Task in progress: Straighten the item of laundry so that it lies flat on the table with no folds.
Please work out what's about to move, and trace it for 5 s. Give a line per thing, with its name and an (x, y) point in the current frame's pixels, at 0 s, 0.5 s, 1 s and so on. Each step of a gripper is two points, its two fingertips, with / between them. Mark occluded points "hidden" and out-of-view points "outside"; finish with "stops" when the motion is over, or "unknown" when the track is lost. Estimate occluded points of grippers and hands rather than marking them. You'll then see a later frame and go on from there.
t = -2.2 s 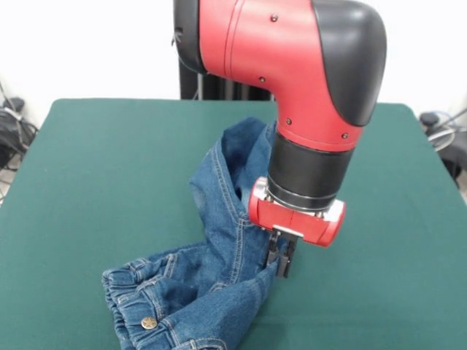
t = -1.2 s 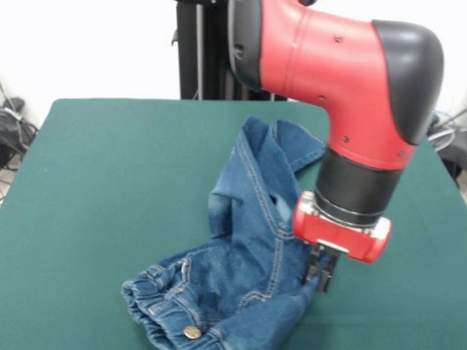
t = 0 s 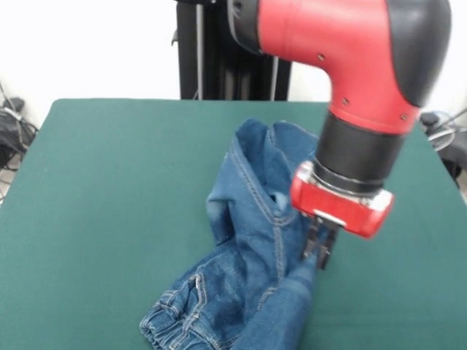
blue denim jeans: (253, 250) (257, 248) (277, 246) (286, 244) (285, 245) (287, 246) (297, 247) (314, 247) (320, 246) stops
gripper: (316, 267)/(316, 267) (309, 244)/(309, 244) (345, 244)/(345, 244) (357, 246)/(357, 246) (352, 248)/(352, 248) (351, 255)/(351, 255) (371, 261)/(371, 261) (398, 263)/(398, 263) (406, 263)/(406, 263) stops

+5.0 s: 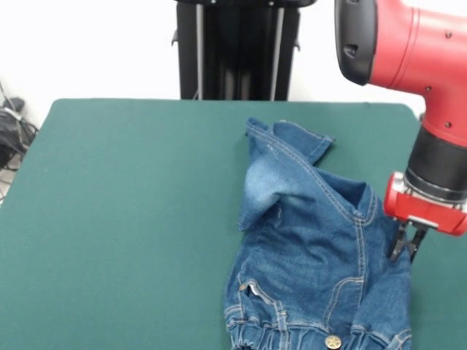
blue denim jeans: (320, 246) (331, 246) (347, 244) stops
gripper: (406, 263)/(406, 263) (418, 258)/(418, 258) (439, 254)/(439, 254) (457, 258)/(425, 248) (459, 253)/(425, 243) (452, 227)/(418, 217) (430, 199)/(396, 189) (366, 197)/(336, 185) (328, 190)/(318, 186) (322, 187)/(322, 187) (322, 190)/(322, 190)

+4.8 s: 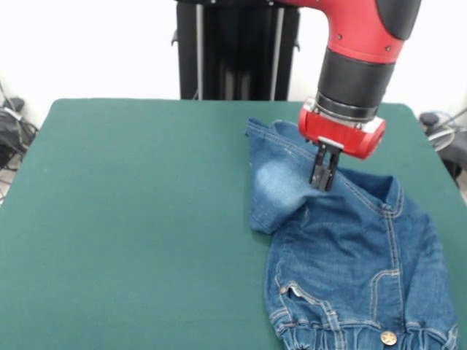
gripper: (322, 187)/(322, 187) (322, 195)/(322, 195) (326, 207)/(326, 207) (340, 209)/(340, 209) (358, 195)/(358, 195) (376, 183)/(376, 183) (382, 180)/(382, 180) (356, 184)/(356, 184) (313, 192)/(313, 192) (310, 208)/(294, 201) (312, 213)/(282, 200)

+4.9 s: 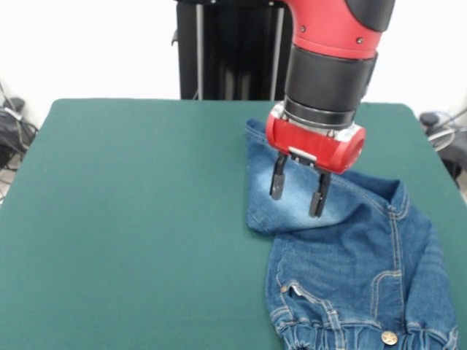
gripper: (312, 213)/(282, 200) (312, 221)/(283, 208) (307, 233)/(278, 219) (298, 241)/(270, 227) (300, 247)/(271, 233) (279, 252)/(252, 239) (296, 250)/(268, 237) (335, 241)/(304, 230) (338, 240)/(307, 229) (324, 236)/(295, 225) (318, 233)/(291, 223)

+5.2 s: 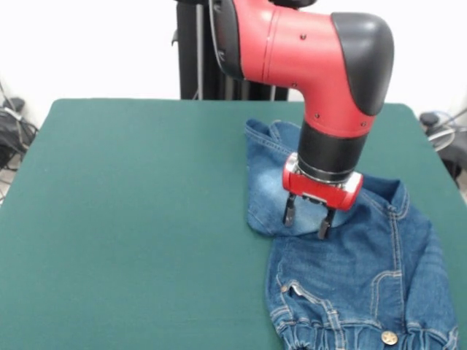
blue denim jeans: (347, 245) (347, 245) (348, 245) (349, 245) (350, 245) (350, 244) (351, 243) (354, 241) (356, 239) stops
gripper: (321, 235)/(295, 226) (322, 239)/(296, 230) (326, 238)/(300, 230) (322, 233)/(320, 232) (321, 232)/(321, 232) (321, 231)/(321, 231) (330, 219)/(330, 219) (344, 208)/(344, 208) (355, 200)/(355, 200) (358, 196)/(358, 196) (356, 195)/(356, 195)

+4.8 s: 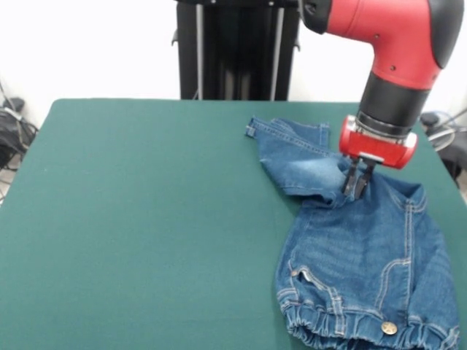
blue denim jeans: (357, 238) (357, 238) (361, 237) (360, 234) (352, 226) (344, 212) (343, 209) stops
gripper: (356, 195)/(356, 195) (357, 195)/(357, 195) (374, 190)/(374, 190) (360, 175)/(360, 175) (314, 164)/(314, 164) (322, 147)/(322, 147) (334, 147)/(334, 147) (339, 151)/(322, 145) (342, 154)/(319, 146) (339, 147)/(316, 140) (339, 132)/(315, 124)

